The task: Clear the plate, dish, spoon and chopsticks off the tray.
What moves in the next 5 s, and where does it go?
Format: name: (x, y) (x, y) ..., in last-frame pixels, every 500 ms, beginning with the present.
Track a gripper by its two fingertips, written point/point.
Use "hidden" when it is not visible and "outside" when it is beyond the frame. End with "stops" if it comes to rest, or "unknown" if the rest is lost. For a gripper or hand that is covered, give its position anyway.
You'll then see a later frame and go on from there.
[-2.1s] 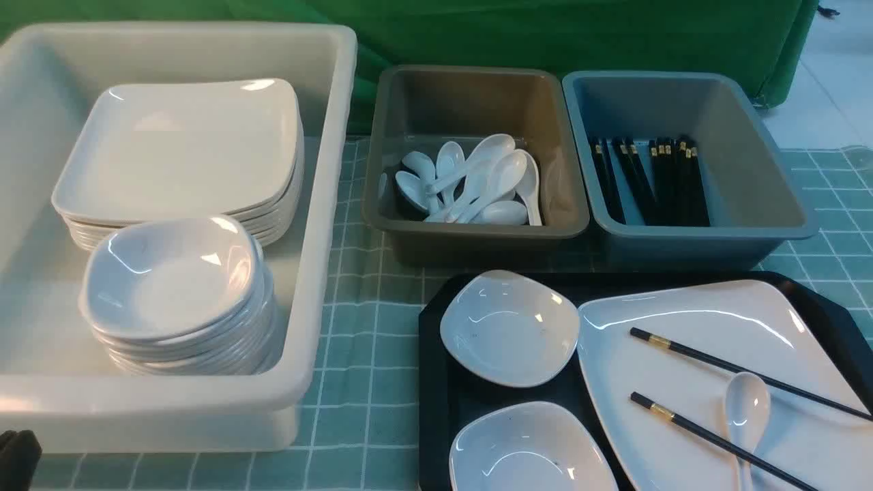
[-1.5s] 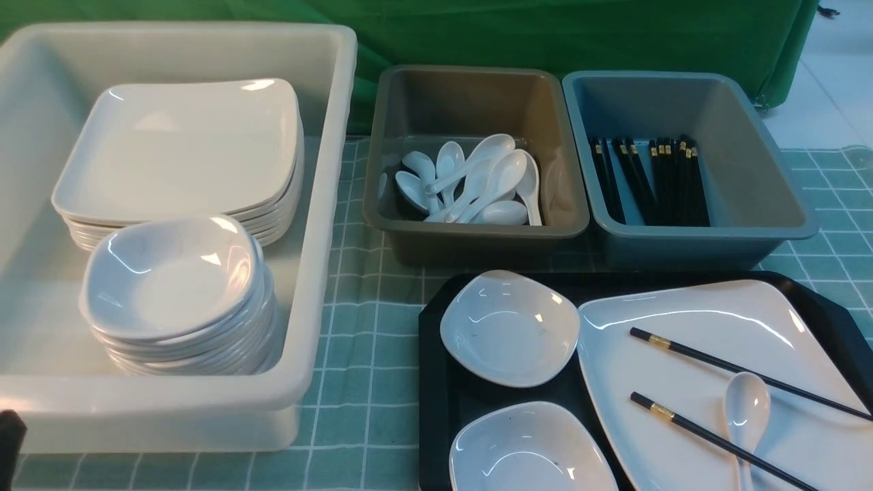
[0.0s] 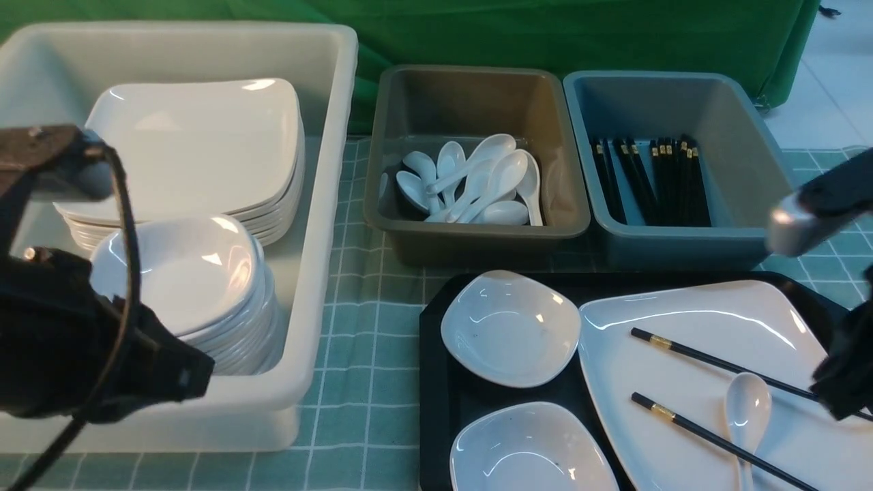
black chopstick with gold band: (728, 445) (728, 445) (720, 440) (717, 313) (707, 125) (672, 143) (640, 184) stops
white soup spoon: (745, 431) (745, 431) (745, 431) (745, 431) (745, 431) (745, 431) (745, 431) (744, 430) (724, 381) (639, 143) (582, 118)
robot's left gripper: (193, 371)/(193, 371) (258, 413)/(258, 413) (258, 410)/(258, 410) (257, 410)/(257, 410) (256, 412)/(257, 412) (254, 416)/(255, 416) (259, 406)/(260, 406) (265, 390)/(266, 391) stops
robot's right gripper: (833, 379)/(835, 377) (675, 414)/(704, 384) (661, 433)/(675, 418) (668, 354)/(673, 348) outside (647, 84)/(682, 63) (840, 207)/(846, 206) (721, 461)/(790, 469) (740, 456)/(757, 457) (658, 141)/(673, 142) (509, 121)/(557, 117)

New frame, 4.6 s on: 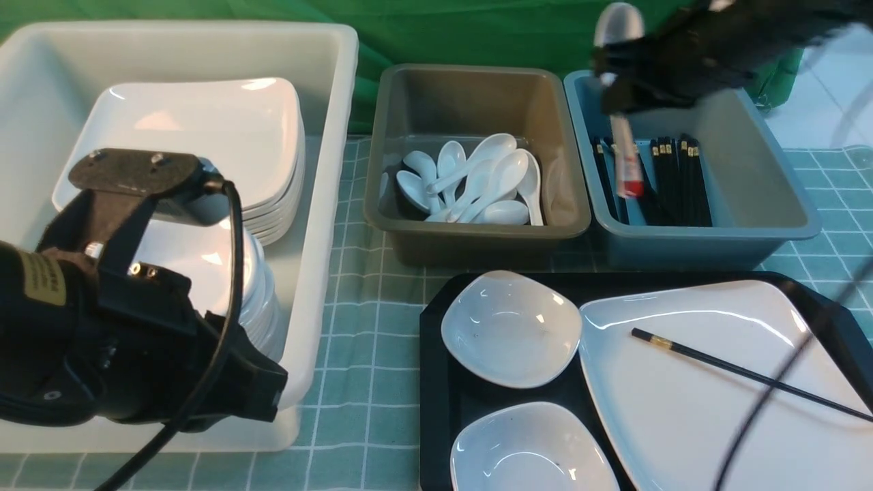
black chopstick with gold band: (753, 374) (753, 374) (753, 375) (753, 375) (787, 346) (687, 132) (655, 160) (629, 183) stops
white soup spoon: (622, 95) (572, 123) (523, 151) (473, 179) stops
robot's left gripper: (267, 384)/(268, 384) (266, 386)/(267, 386) (266, 367)/(267, 368) (263, 376)/(264, 376) (260, 382)/(261, 383) (255, 396)/(256, 396) (238, 434)/(239, 434) (250, 410)/(252, 410) (255, 409)/(256, 409) (257, 408)/(259, 408) (264, 411)/(265, 412)
robot's right gripper: (600, 103)/(615, 104) (551, 132)/(598, 121) (718, 303)/(730, 296) (670, 366)/(699, 343) (711, 291)/(718, 287) (662, 66)/(669, 65) (629, 90)/(675, 81) outside (870, 486)/outside (705, 437)/(756, 447) (580, 427)/(627, 421)

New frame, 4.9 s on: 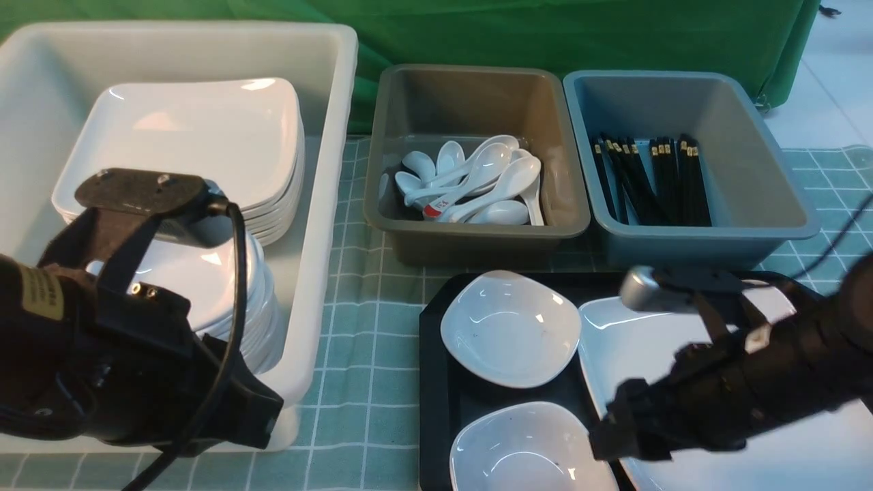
small white dish: (532, 461) (532, 461) (532, 461) (532, 460) (532, 459) (532, 458) (386, 299) (187, 211) (160, 251) (164, 273) (164, 273)
robot's left gripper: (262, 411)/(263, 412) (324, 438)/(325, 439) (492, 417)/(503, 425) (470, 416)/(519, 458) (476, 442)/(511, 473) (491, 458)/(499, 463) (418, 271)/(420, 271) (54, 213)/(56, 212) (45, 281)/(98, 262) (298, 231)/(305, 232) (427, 295)/(451, 302)
robot's right gripper: (594, 441)/(642, 436) (628, 386)/(636, 383) outside outside outside outside outside outside outside stops

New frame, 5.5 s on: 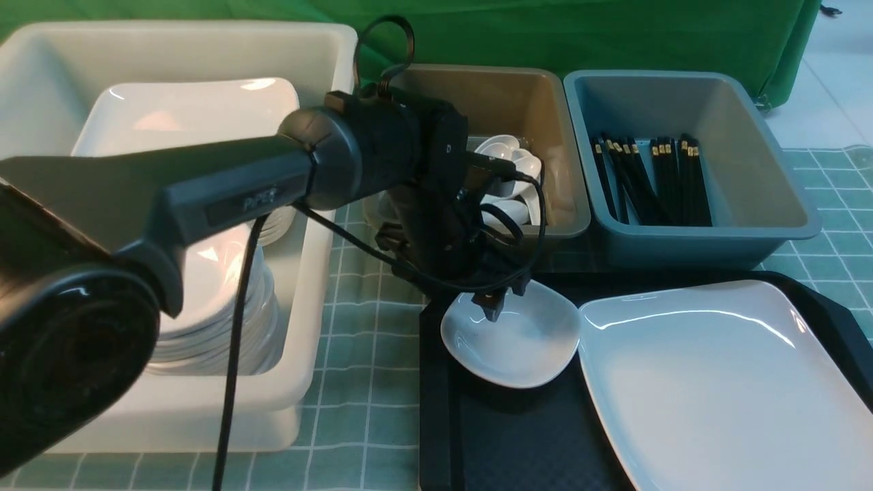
small white dish: (510, 329) (517, 357) (521, 373) (516, 344) (376, 195) (164, 232) (170, 266) stops
large white square plate: (734, 397) (732, 397) (732, 397) (737, 398) (737, 398) (737, 398) (737, 398) (736, 398) (727, 396) (691, 386) (651, 389)
robot's left gripper: (446, 296)/(495, 314) (466, 322)/(509, 337) (479, 354)/(489, 358) (475, 306)/(477, 307) (269, 107)/(272, 107) (91, 234)/(94, 233) (9, 248)/(68, 245) outside outside outside outside
robot's right gripper: outside outside outside outside outside outside (763, 336)/(796, 320) (600, 426)/(653, 390) (599, 430)/(629, 411) (563, 441)/(574, 431) (525, 473)/(533, 463)

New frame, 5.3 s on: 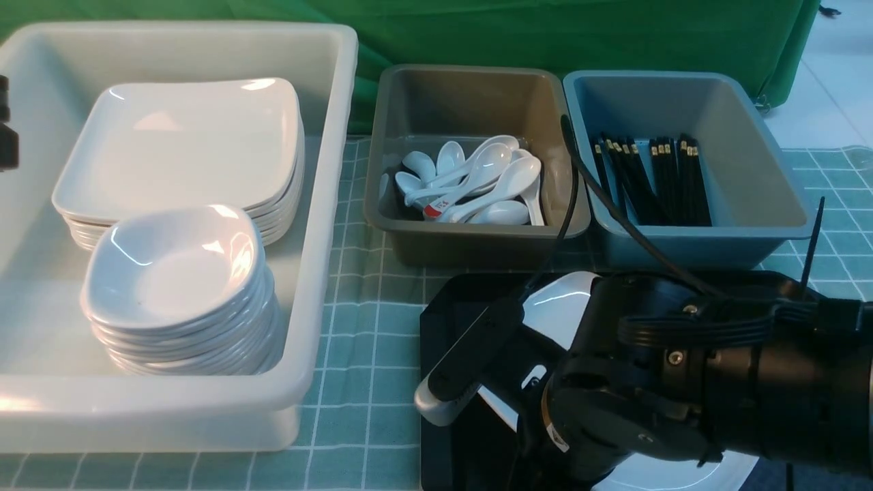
large white square plate: (628, 390) (633, 401) (633, 401) (633, 401) (625, 397) (616, 392) (637, 376) (665, 356) (660, 310) (570, 164) (386, 44)
robot's left gripper: outside (2, 150)/(3, 150) (2, 151)/(4, 151) (29, 149)/(31, 149) (30, 149)/(31, 149) (31, 149)/(32, 149) (31, 150)/(32, 150) (34, 139)/(36, 139) (36, 139)/(38, 139) (42, 137)/(43, 137) (52, 120)/(53, 119)
robot's right gripper: (543, 466)/(549, 457) outside (649, 435)/(671, 413) (826, 383)/(864, 393) (756, 381)/(805, 394) (736, 392)/(759, 397) (764, 365)/(776, 366) (809, 346)/(814, 347) (831, 275)/(837, 276) (783, 113)/(788, 116) outside

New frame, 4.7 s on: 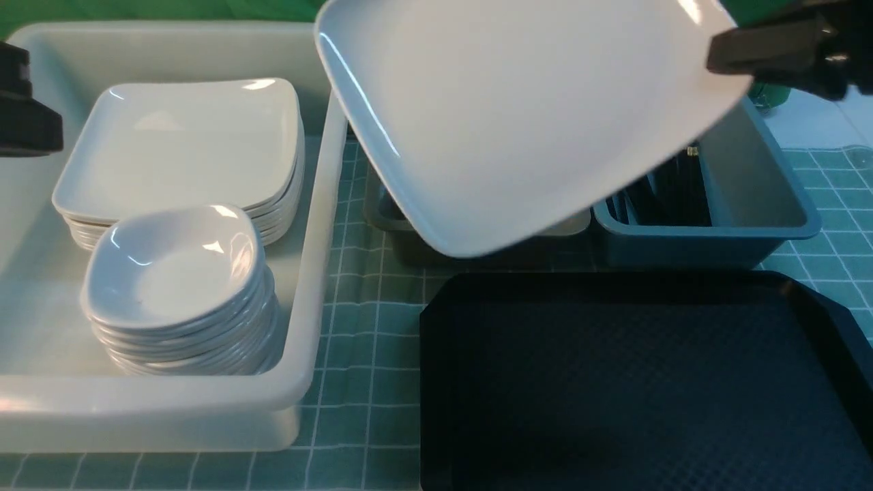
large white square plate: (525, 89) (293, 14) (226, 42) (224, 74) (218, 102) (182, 132) (172, 146) stops
robot's left gripper: (44, 136)/(45, 136) (39, 112)/(40, 112) (9, 103)/(11, 102) (6, 108)/(8, 107) (3, 109)/(4, 109) (2, 109)/(4, 109) (2, 111)/(4, 111) (136, 133)/(138, 133) (118, 254)/(119, 254) (27, 475)/(29, 476) outside
robot's right gripper: (708, 51)/(712, 54) outside (353, 46)/(358, 50) (344, 78)/(349, 81) (345, 96)/(353, 102) (328, 97)/(347, 111) (463, 81)/(467, 80) outside outside outside outside

